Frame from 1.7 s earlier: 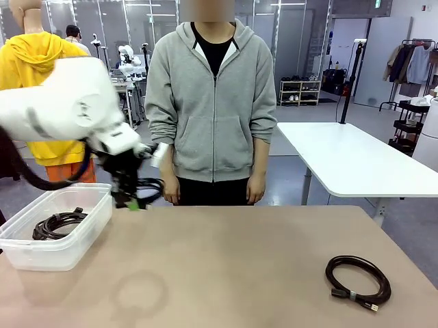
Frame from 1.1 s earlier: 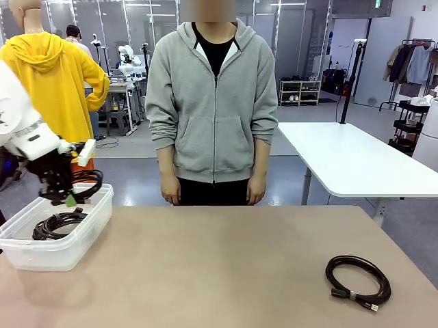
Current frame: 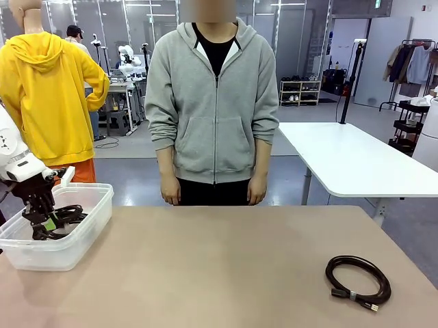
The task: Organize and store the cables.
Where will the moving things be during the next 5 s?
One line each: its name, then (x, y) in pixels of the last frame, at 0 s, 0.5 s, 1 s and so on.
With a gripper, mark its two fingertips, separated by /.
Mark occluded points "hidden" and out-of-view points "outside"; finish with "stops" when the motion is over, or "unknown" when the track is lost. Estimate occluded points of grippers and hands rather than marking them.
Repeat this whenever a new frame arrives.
robot's left gripper: (49, 231)/(55, 220) (46, 228)/(55, 211) (44, 227)/(54, 208) (45, 228)/(55, 209) (45, 228)/(55, 209) (47, 218)/(55, 199) (25, 212)/(26, 195) outside (2, 219)/(3, 202) stops
robot's right gripper: outside outside outside outside outside outside outside outside outside (420, 229)/(431, 249) (365, 255)/(364, 273)

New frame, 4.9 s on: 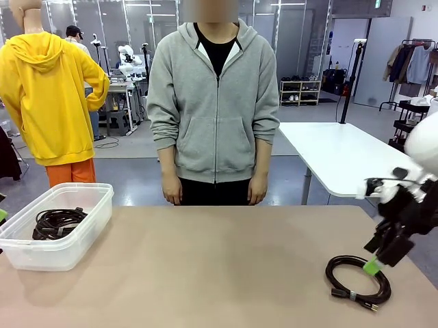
coiled black cable: (358, 281) (358, 281) (358, 281) (358, 281) (354, 277) (332, 265) (300, 248) (260, 241) (219, 251) (218, 267) (218, 267)
robot's left gripper: (2, 218)/(2, 201) (2, 218)/(2, 201) (2, 218)/(2, 201) (2, 218)/(2, 201) (2, 218)/(2, 201) (2, 218)/(2, 201) (2, 218)/(2, 201) (2, 218)/(2, 201) (2, 218)/(2, 201) (2, 218)/(2, 201) (14, 216)/(16, 198)
robot's right gripper: (369, 249)/(369, 267) (361, 276)/(357, 294) (355, 285)/(350, 304) (351, 296)/(349, 301) (346, 295)/(346, 297) (343, 275)/(342, 280) (326, 261)/(326, 266) (258, 256)/(258, 261) (217, 268)/(217, 273) (217, 274)/(216, 292) (224, 253)/(221, 274)

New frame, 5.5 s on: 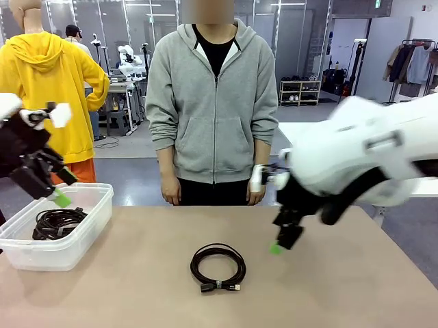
coiled black cable: (218, 267) (218, 267) (218, 267) (218, 267) (218, 267) (218, 267) (218, 267) (218, 267) (216, 266) (192, 249) (154, 224)
robot's left gripper: (68, 205)/(76, 184) (138, 233)/(146, 209) (186, 264)/(190, 236) (195, 269)/(197, 242) (195, 269)/(197, 242) (216, 285)/(214, 257) (219, 294)/(217, 266) (221, 288)/(221, 284) (219, 292)/(219, 286) (217, 272)/(217, 268) (173, 229)/(174, 225)
robot's right gripper: (276, 226)/(272, 250) (355, 212)/(359, 234) (422, 234)/outside (432, 245)/outside stops

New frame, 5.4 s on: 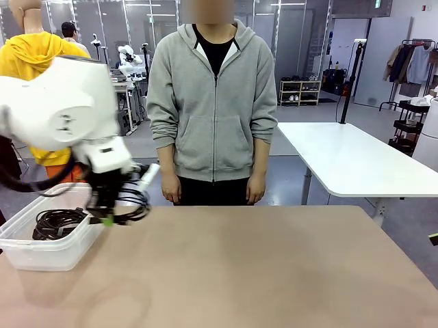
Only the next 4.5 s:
coiled black cable: (123, 204) (94, 203) (89, 203) (81, 200) (69, 200) (66, 209) (66, 219) stops
robot's left gripper: (111, 224)/(114, 221) (68, 223)/(71, 219) (72, 225)/(75, 221) (64, 220)/(67, 216) (51, 213)/(54, 210) (56, 221)/(59, 217) (50, 228)/(60, 212) (45, 223)/(55, 205) stops

